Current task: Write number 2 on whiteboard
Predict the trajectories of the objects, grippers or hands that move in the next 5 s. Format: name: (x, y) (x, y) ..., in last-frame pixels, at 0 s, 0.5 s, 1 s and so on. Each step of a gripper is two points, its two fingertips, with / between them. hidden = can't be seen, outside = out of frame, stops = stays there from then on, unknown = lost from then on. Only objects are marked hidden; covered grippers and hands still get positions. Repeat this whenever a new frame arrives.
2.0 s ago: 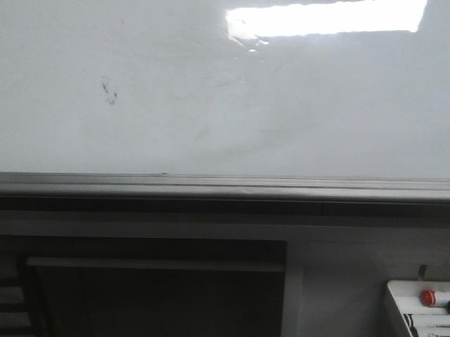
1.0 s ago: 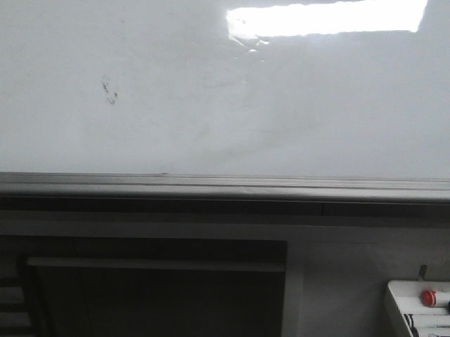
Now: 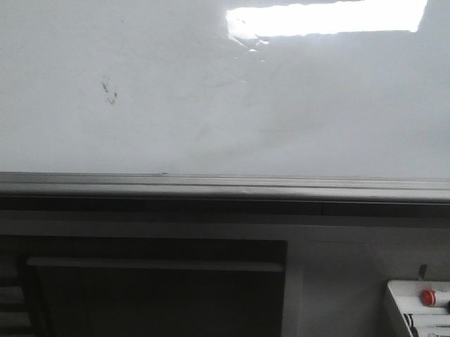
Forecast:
black whiteboard marker with taped red piece: hidden hidden hidden hidden hidden hidden hidden hidden hidden (33, 11) (51, 11)
left gripper: outside outside outside outside outside outside outside outside outside (8, 52)/(18, 43) (26, 46)/(37, 39)
right gripper: outside outside outside outside outside outside outside outside outside (400, 9)/(400, 25) (210, 13)/(226, 6)

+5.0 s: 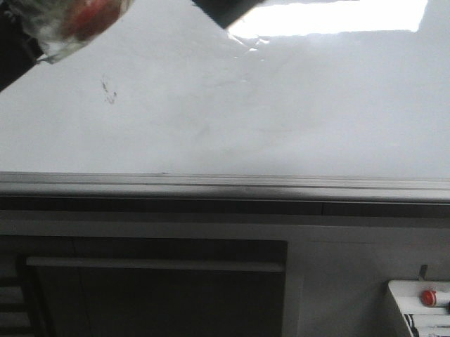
black whiteboard marker with taped red piece: (49, 11) (65, 6) (66, 5) (67, 4) (218, 14) (428, 28) (400, 26) (283, 3) (261, 7) (247, 13) (245, 25)
left gripper: (24, 48)/(35, 41) (42, 31)/(53, 25) (42, 31)/(53, 25) (41, 31)/(53, 25) outside outside outside outside outside outside outside
right gripper: (210, 13)/(226, 6) outside outside outside outside outside (416, 13)/(426, 24) outside outside outside (252, 16)/(270, 24)

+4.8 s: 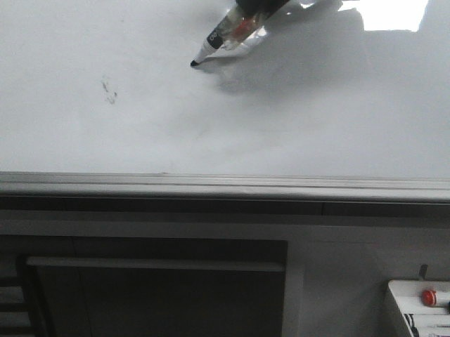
black whiteboard marker with taped red piece: (238, 17) (261, 41) (283, 65) (299, 28) (329, 4) hidden hidden hidden (255, 1) (238, 1) hidden
left gripper: outside outside outside outside outside (188, 39)/(172, 20) (209, 31)/(194, 15) (234, 20)/(221, 9) (256, 11)/(245, 4) (240, 8)/(229, 2) outside
right gripper: (245, 8)/(263, 17) (267, 31)/(286, 39) (289, 54)/(309, 60) (306, 19)/(324, 26) outside outside outside outside outside outside outside

